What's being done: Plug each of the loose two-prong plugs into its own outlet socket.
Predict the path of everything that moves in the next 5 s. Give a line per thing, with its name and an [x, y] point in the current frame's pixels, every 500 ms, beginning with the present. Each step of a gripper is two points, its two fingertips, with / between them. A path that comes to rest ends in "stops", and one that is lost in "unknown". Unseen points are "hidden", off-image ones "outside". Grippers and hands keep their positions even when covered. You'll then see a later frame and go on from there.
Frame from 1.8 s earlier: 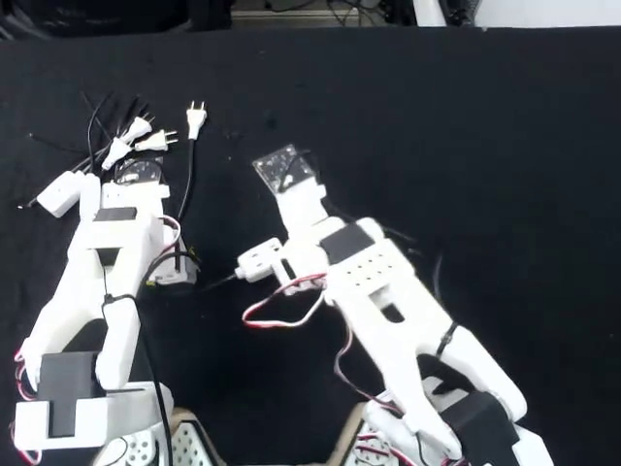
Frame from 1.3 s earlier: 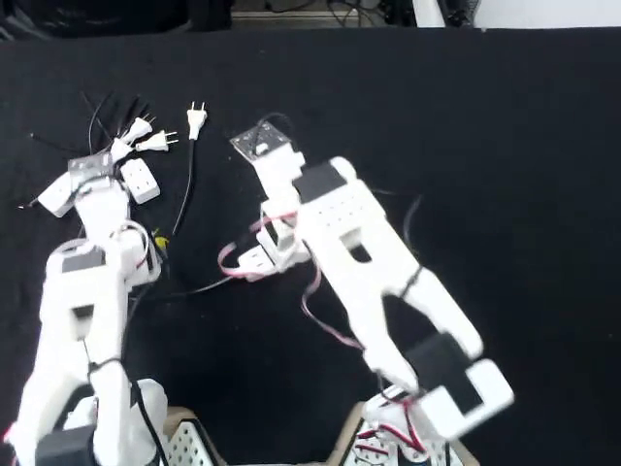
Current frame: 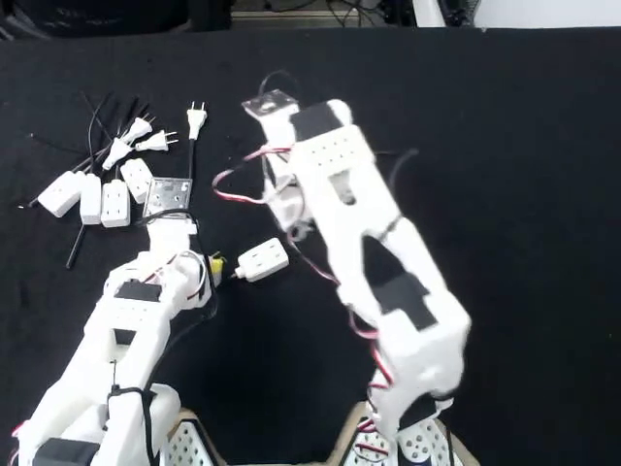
white outlet socket with black cord: [249, 265] [259, 260] [268, 256] [278, 251] [292, 262] [301, 269] stops
white two-prong plug with black cord: [304, 230] hidden hidden hidden hidden hidden hidden hidden [354, 237] [348, 241] [342, 246]
left gripper: [213, 261]/[222, 261] [228, 254]/[237, 254] [244, 246]/[253, 247] [259, 239]/[268, 240] [278, 242]/[286, 244] [283, 239]/[292, 241] [190, 293]/[199, 294] [191, 299]/[199, 300] stops
right gripper: [295, 238]/[306, 225] [354, 261]/[365, 251] [413, 284]/[425, 277] [473, 308]/[484, 303] [473, 308]/[484, 303] [473, 308]/[484, 303] [380, 297]/[390, 286] [361, 267]/[371, 255] [345, 245]/[354, 231] [341, 249]/[348, 236] [336, 254]/[343, 240]

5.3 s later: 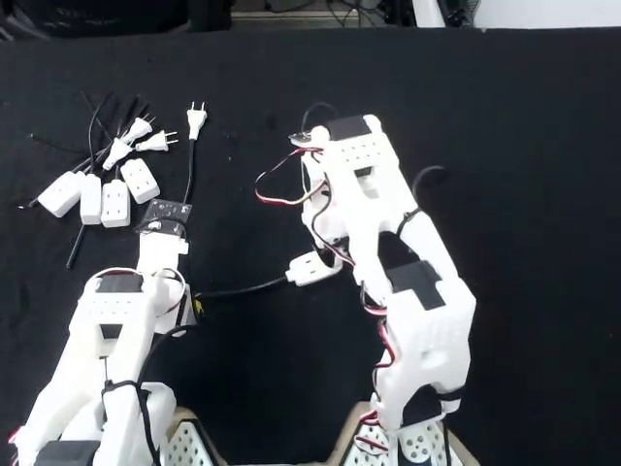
white outlet socket with black cord: [301, 270] [301, 270] [301, 270] [301, 270] [298, 272] [292, 276] stops
white two-prong plug with black cord: [339, 249] [335, 247] [334, 247] [334, 247] [330, 247] stops
right gripper: [333, 256]/[340, 243] [329, 255]/[336, 241] [329, 254]/[336, 241] [329, 254]/[336, 241] [324, 255]/[331, 242] stops

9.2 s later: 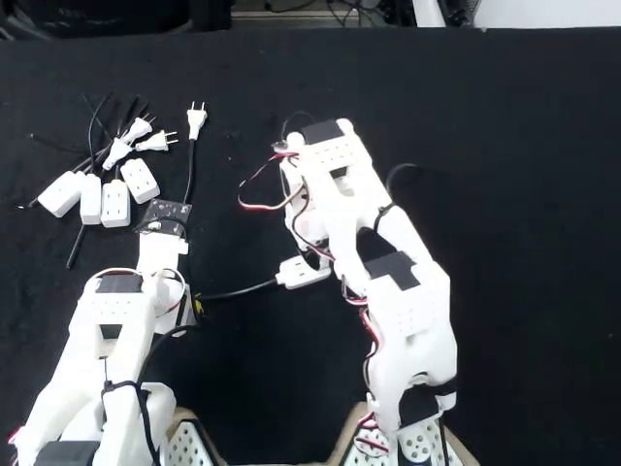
white outlet socket with black cord: [291, 275] [291, 275] [291, 274] [295, 271] [316, 262] [315, 258] [354, 238] [458, 195] [545, 163] [556, 165] [555, 170]
right gripper: [319, 262]/[326, 249] [290, 243]/[311, 225] [312, 278]/[317, 250] [317, 280]/[323, 256] [331, 277]/[344, 257] [328, 275]/[342, 256] [364, 257]/[380, 239] [459, 216]/[479, 205] [537, 183]/[560, 181] [547, 184]/[570, 182] [547, 187]/[572, 185]

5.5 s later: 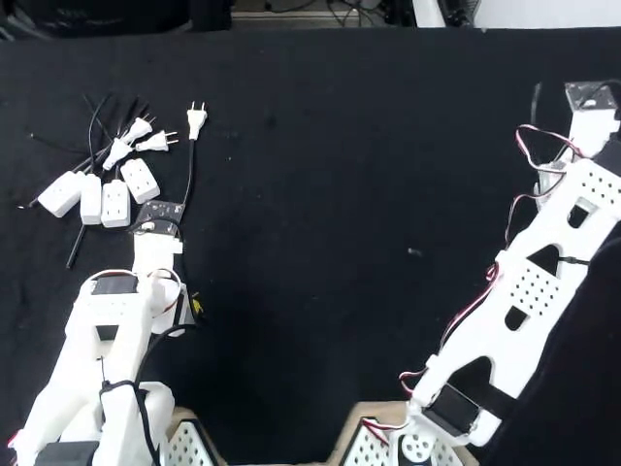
white outlet socket with black cord: [91, 186] [91, 186] [91, 186] [91, 186] [91, 186] [91, 186] [91, 186] [91, 186] [91, 186] [92, 189] [93, 202]
left gripper: [190, 304]/[199, 305] [190, 304]/[199, 305] [190, 304]/[199, 305] [190, 304]/[199, 305] [190, 304]/[199, 305] [188, 304]/[197, 305] [170, 283]/[182, 282] [129, 229]/[150, 225] [101, 188]/[131, 182] [97, 184]/[129, 177] [86, 179]/[123, 171]
right gripper: [543, 189]/[574, 189] [562, 169]/[595, 176] [584, 133]/[613, 143] [531, 132]/[565, 137] [402, 215]/[432, 207] [318, 295]/[341, 279] [306, 318]/[325, 303] stops

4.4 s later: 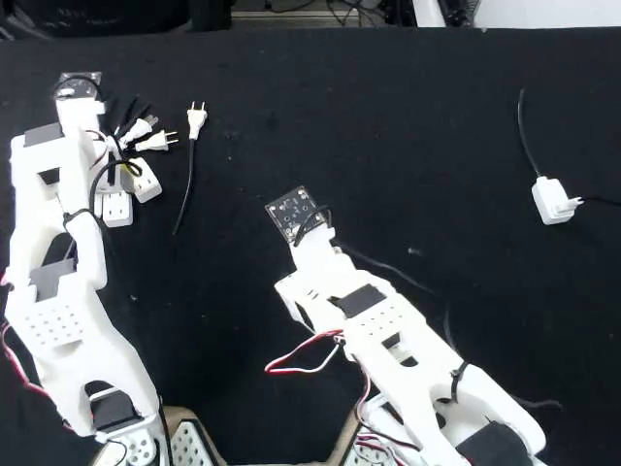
white outlet socket with black cord: [91, 186] [93, 199] [89, 204] [86, 206] [82, 206] [78, 206] [151, 247] [195, 276] [204, 279] [256, 293] [258, 293]
white two-prong plug with black cord: [111, 162] hidden [110, 170] [109, 171] [105, 175] [100, 180] hidden [99, 182] stops
left gripper: [99, 185]/[130, 178] [88, 180]/[124, 172] [72, 203]/[112, 195] [69, 214]/[108, 207] [69, 212]/[103, 205] [67, 208]/[97, 201] [138, 243]/[174, 242] [167, 276]/[217, 280] [129, 276]/[180, 273] [207, 299]/[254, 303] [215, 234]/[244, 237]
right gripper: [306, 317]/[325, 302] [306, 317]/[325, 302] [306, 317]/[325, 302] [306, 317]/[325, 302] [306, 317]/[325, 302] [306, 317]/[325, 302] [332, 300]/[355, 288] [339, 294]/[363, 284] [340, 293]/[363, 283] [363, 278]/[388, 273] [367, 276]/[393, 274]

